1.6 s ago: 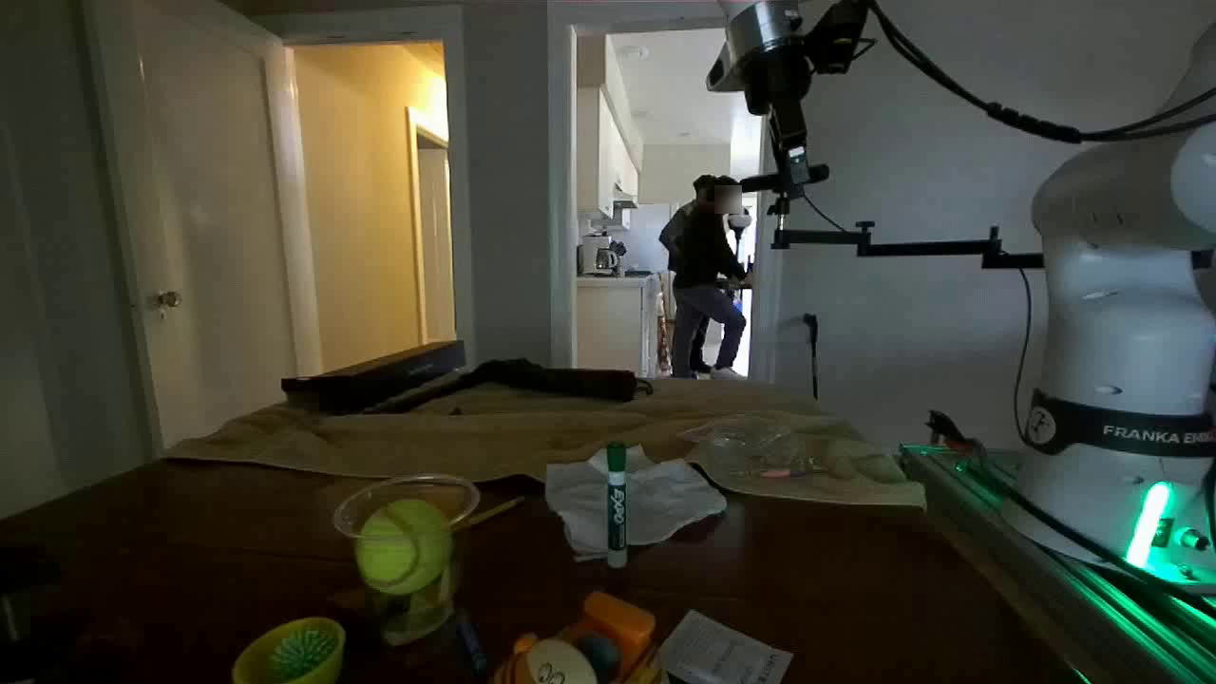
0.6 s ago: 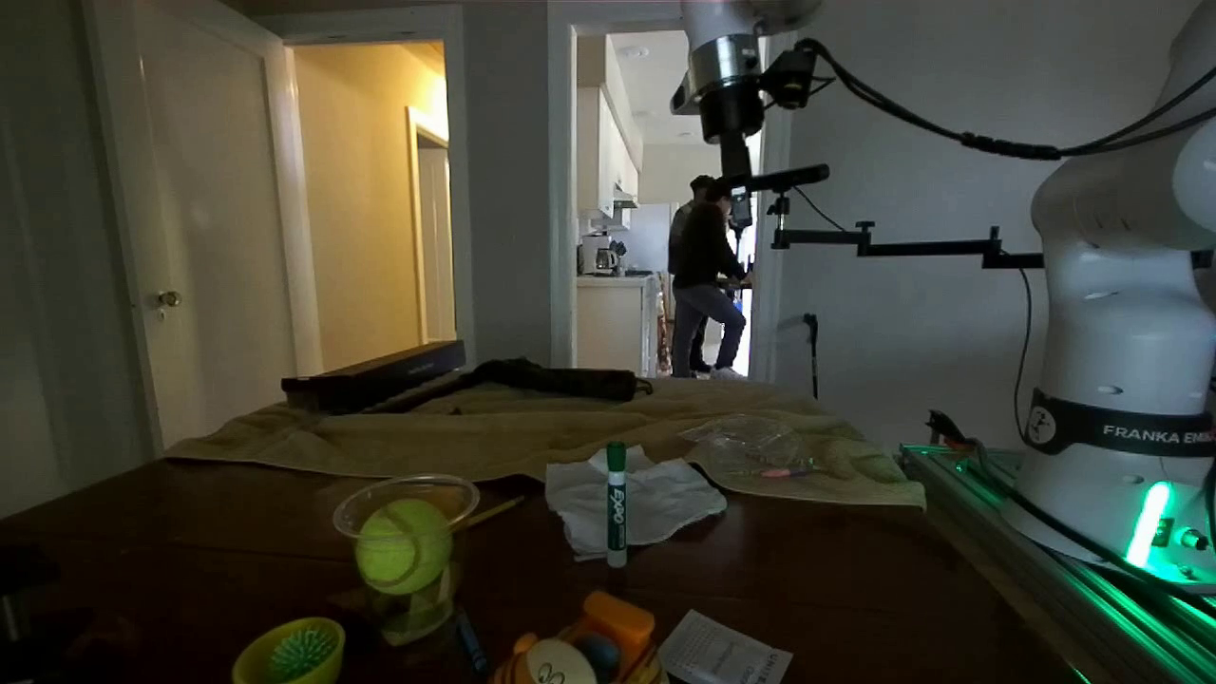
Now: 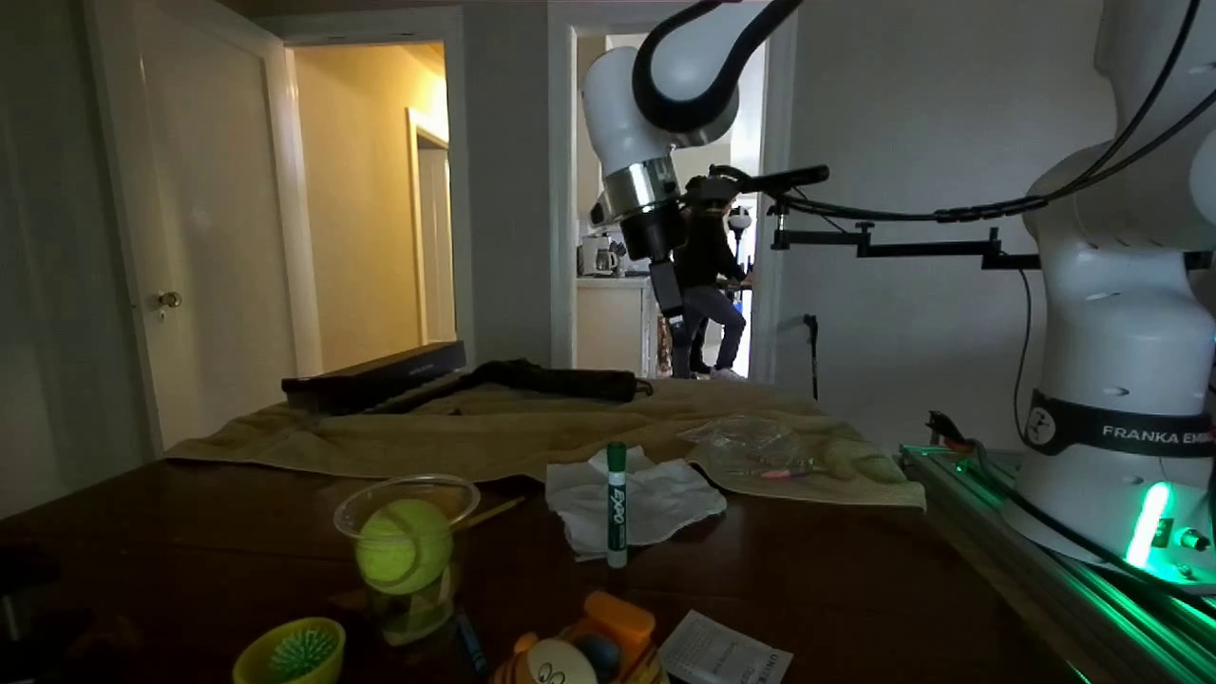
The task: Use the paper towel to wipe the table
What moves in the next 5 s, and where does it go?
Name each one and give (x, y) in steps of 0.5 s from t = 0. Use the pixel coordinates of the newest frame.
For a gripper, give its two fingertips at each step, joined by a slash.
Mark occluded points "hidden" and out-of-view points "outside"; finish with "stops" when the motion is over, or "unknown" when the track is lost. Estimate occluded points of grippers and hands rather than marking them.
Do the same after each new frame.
white paper towel: (633, 502) (633, 502) (633, 502) (633, 502) (633, 503) (633, 503) (617, 505) (570, 450) (516, 385) (497, 395) (463, 415)
gripper: (682, 333)/(682, 345) (648, 389)/(651, 403) (628, 429)/(639, 440) (625, 439)/(639, 451) (600, 460)/(613, 480) (594, 499)/(605, 518) (591, 505)/(593, 509) (550, 444)/(552, 446) (483, 350)/(484, 351) (481, 359)/(482, 359) (447, 396)/(447, 397)

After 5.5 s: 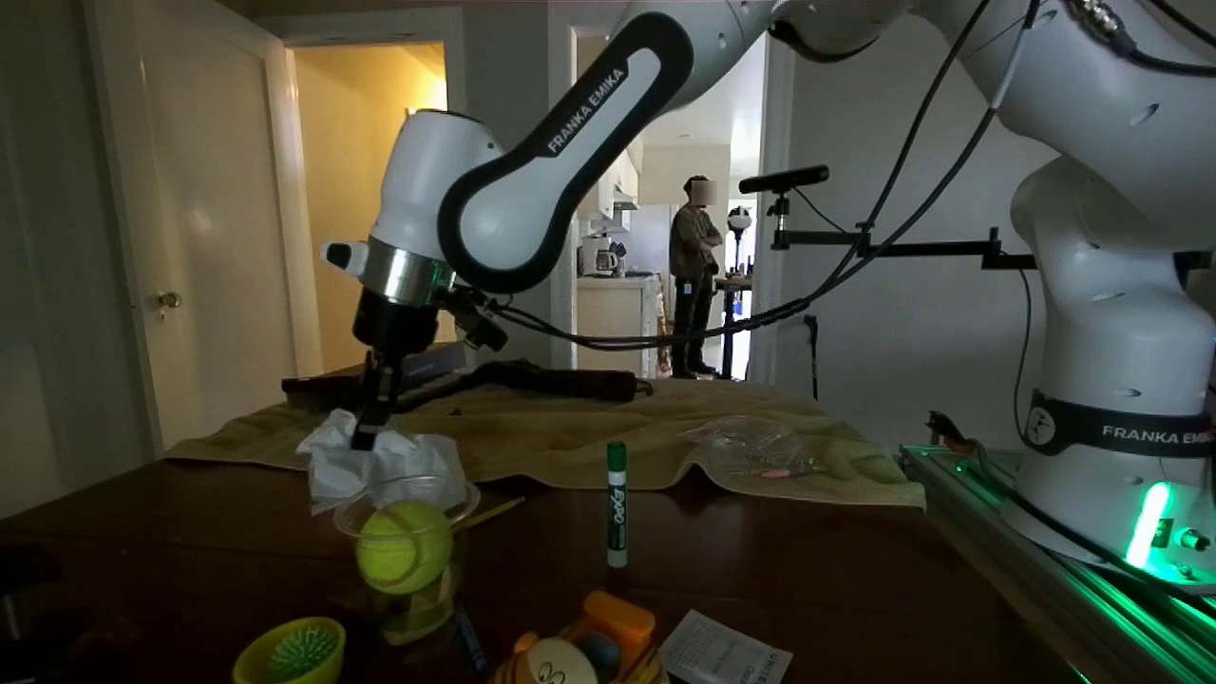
white paper towel: (386, 466) (365, 507) (344, 512) (337, 528) (399, 497) (378, 509) (377, 512) (423, 490) (371, 515) (351, 522) (348, 523)
gripper: (363, 444)/(363, 445) (347, 507)/(347, 508) (322, 513)/(322, 514) (324, 528)/(324, 529) (395, 487)/(395, 487) (357, 510)/(357, 511) (357, 523)/(357, 524) (403, 490)/(403, 490) (354, 515)/(354, 516) (335, 527)/(335, 528) (371, 489)/(371, 490)

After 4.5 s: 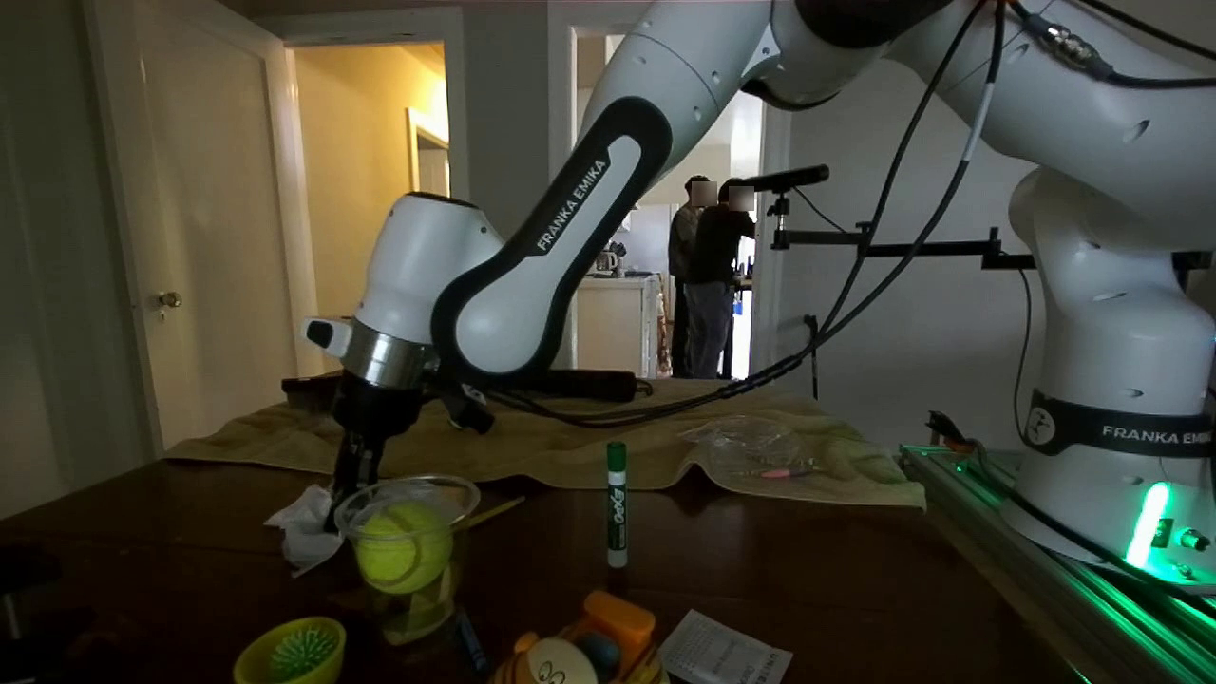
white paper towel: (350, 523) (347, 523) (345, 524) (361, 517) (412, 494) (402, 501) (395, 508) (419, 479) (481, 422) (574, 428) (646, 460)
green Expo marker: (617, 505) (617, 505) (617, 505) (617, 505) (617, 505) (617, 505) (617, 505) (617, 505) (617, 505) (625, 507) (653, 526)
gripper: (337, 525)/(337, 526) (371, 489)/(371, 490) (334, 516)/(334, 517) (352, 523)/(352, 524) (388, 497)/(388, 497) (378, 504)/(378, 505) (368, 515)/(368, 515) (392, 471)/(392, 471) (456, 405)/(456, 406) (553, 418)/(554, 419) (625, 447)/(625, 447)

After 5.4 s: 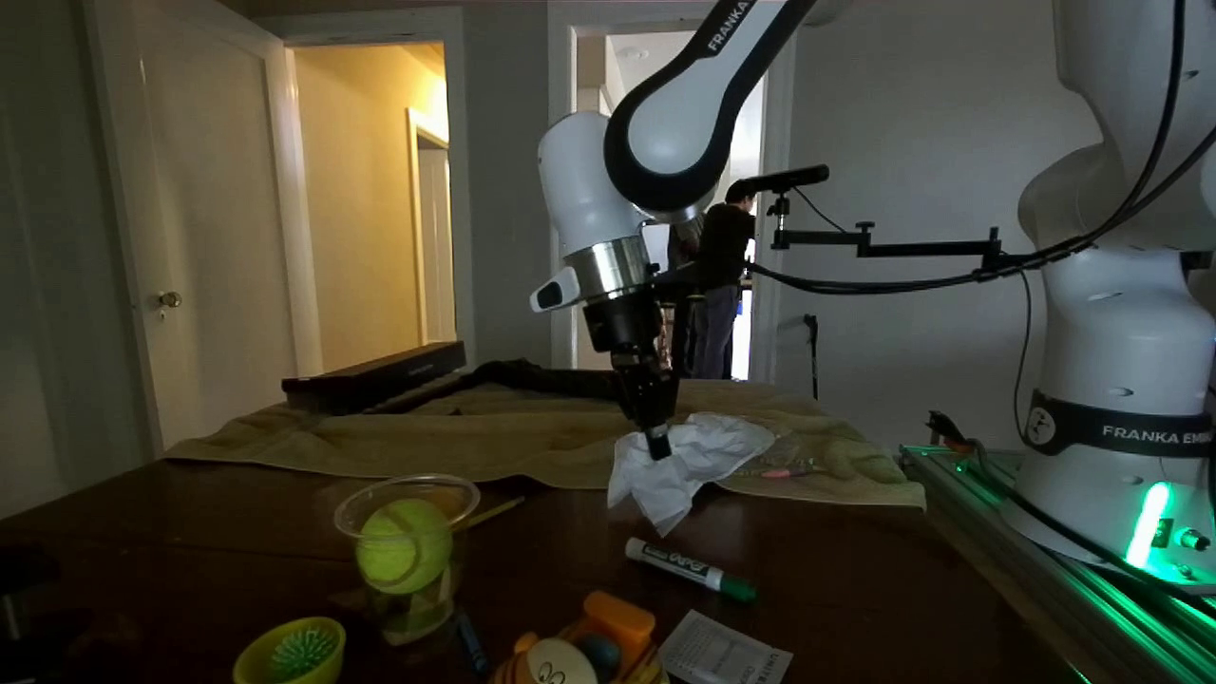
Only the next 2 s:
white paper towel: (684, 466) (685, 489) (667, 498) stops
gripper: (659, 455)/(660, 455) (654, 494)/(655, 494) (628, 495)/(639, 501) (607, 428)/(637, 441) (575, 327)/(590, 336)

